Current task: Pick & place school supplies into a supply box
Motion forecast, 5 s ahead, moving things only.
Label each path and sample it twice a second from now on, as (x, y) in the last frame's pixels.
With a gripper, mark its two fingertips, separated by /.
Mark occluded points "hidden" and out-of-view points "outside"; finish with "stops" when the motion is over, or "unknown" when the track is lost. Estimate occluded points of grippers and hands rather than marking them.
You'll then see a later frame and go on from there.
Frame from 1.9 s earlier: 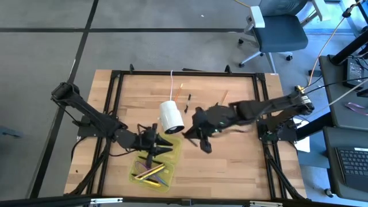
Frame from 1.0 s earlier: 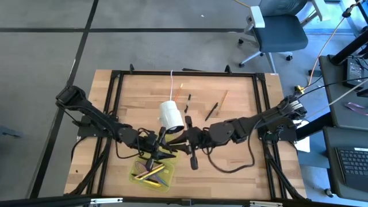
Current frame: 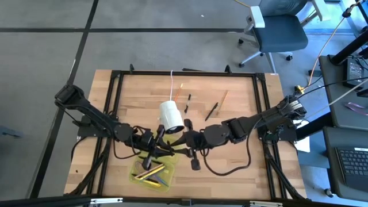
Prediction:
black pen: (170, 147) (165, 154) (158, 160) (156, 159) (155, 159) (152, 160) stops
tan wooden pencil: (222, 103) (222, 103) (222, 103) (222, 103) (222, 103) (222, 103) (222, 103) (222, 103) (222, 103) hidden (215, 106)
robot's left gripper: (175, 152)/(175, 153) (167, 158)/(166, 159) (150, 168)/(150, 169) (147, 172)/(147, 173) (147, 171)/(147, 173) (150, 168)/(151, 170) (155, 161)/(156, 163) stops
robot's right gripper: (171, 152)/(170, 147) (194, 144)/(195, 136) (202, 127)/(206, 120) (203, 120)/(207, 114) (208, 117)/(213, 111) (221, 102)/(227, 97) (217, 106)/(223, 104) (218, 109)/(224, 107) (217, 109)/(223, 108) (219, 110)/(223, 109) (222, 116)/(222, 116)

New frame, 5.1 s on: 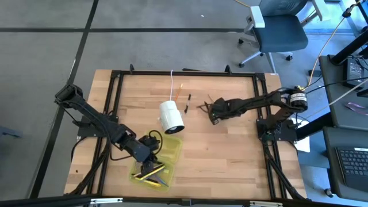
tan wooden pencil: (215, 106) (208, 120) (206, 131) (203, 143) stops
dark ballpoint pen: (209, 112) (206, 119) (200, 131) (195, 142) stops
robot's left gripper: (157, 160)/(157, 162) (160, 161)/(160, 163) (160, 161)/(160, 163) (160, 160)/(161, 162) (160, 160)/(161, 163) (161, 159)/(161, 162) (162, 157)/(163, 160) (164, 154)/(164, 157) stops
robot's right gripper: (223, 118)/(223, 118) (222, 130)/(222, 130) (213, 150)/(213, 150) (213, 150)/(213, 149) (209, 150)/(210, 146) (218, 151)/(220, 146) (219, 151)/(220, 146) (216, 153)/(217, 148) (214, 151)/(215, 147) stops

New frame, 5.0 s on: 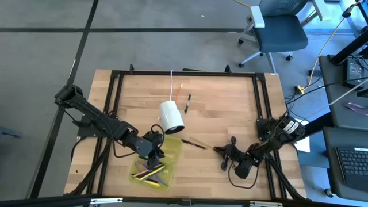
tan wooden pencil: (202, 144) (203, 150) (194, 162) (176, 169) (161, 171) (152, 172) (153, 172) (155, 171) (155, 175) (155, 178) (155, 178)
robot's right gripper: (215, 149)/(215, 149) (214, 155)/(214, 154) (202, 161)/(202, 160) (183, 168)/(183, 167) (165, 173)/(165, 172) (162, 172)/(162, 171) (162, 172)/(162, 171) (171, 166)/(171, 165) (193, 159)/(194, 157) (201, 154)/(202, 150) (197, 146)/(202, 138)

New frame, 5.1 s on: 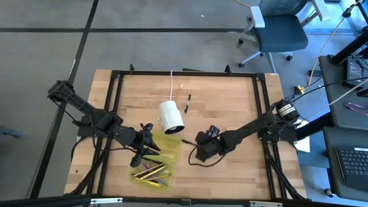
dark ballpoint pen: (194, 144) (194, 144) (194, 144) (194, 145) (191, 151) (173, 157) (157, 161) (153, 165) (154, 168) (155, 168) (157, 172)
robot's left gripper: (160, 151)/(159, 154) (161, 149)/(160, 152) (161, 149)/(160, 152) (161, 150)/(160, 153) (154, 147)/(153, 150) (143, 133)/(142, 136) (140, 130)/(139, 133) stops
robot's right gripper: (197, 146)/(201, 138) (198, 149)/(201, 142) (199, 147)/(201, 144) (199, 146)/(200, 145) (197, 153)/(197, 152) (180, 160)/(180, 159) (161, 165)/(161, 164) (161, 171)/(161, 170) (161, 171)/(161, 170) stops

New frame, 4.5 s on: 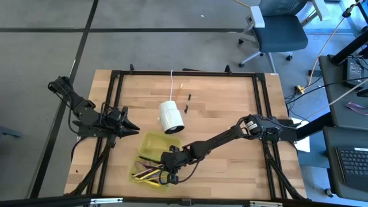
robot's left gripper: (140, 130)/(139, 133) (141, 131)/(140, 133) (141, 131)/(140, 133) (142, 122)/(142, 125) (140, 108)/(141, 110) (138, 102)/(139, 104) (138, 101)/(139, 103) (144, 96)/(146, 98) (164, 79)/(166, 80) (180, 71)/(181, 72) (182, 72)/(186, 76)
robot's right gripper: (163, 170)/(164, 169) (163, 171)/(164, 168) (170, 158)/(170, 154) (197, 122)/(197, 118) (196, 100)/(197, 97) (196, 101)/(197, 98) (194, 93)/(195, 88) (195, 95)/(197, 90) (200, 106)/(202, 102) (208, 110)/(210, 105) (210, 111)/(212, 107)

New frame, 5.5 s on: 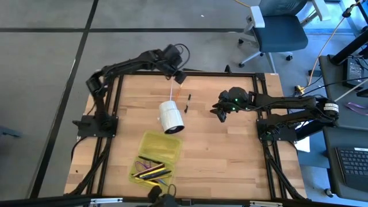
robot's left gripper: (178, 75)/(183, 78) (180, 78)/(186, 82) (180, 83)/(185, 86) (178, 85)/(183, 88) (180, 86)/(185, 89) (181, 87)/(183, 89) (181, 90)/(181, 91) (188, 79)/(189, 79) (190, 88)/(190, 88) (177, 135)/(176, 135) (169, 161)/(169, 162)

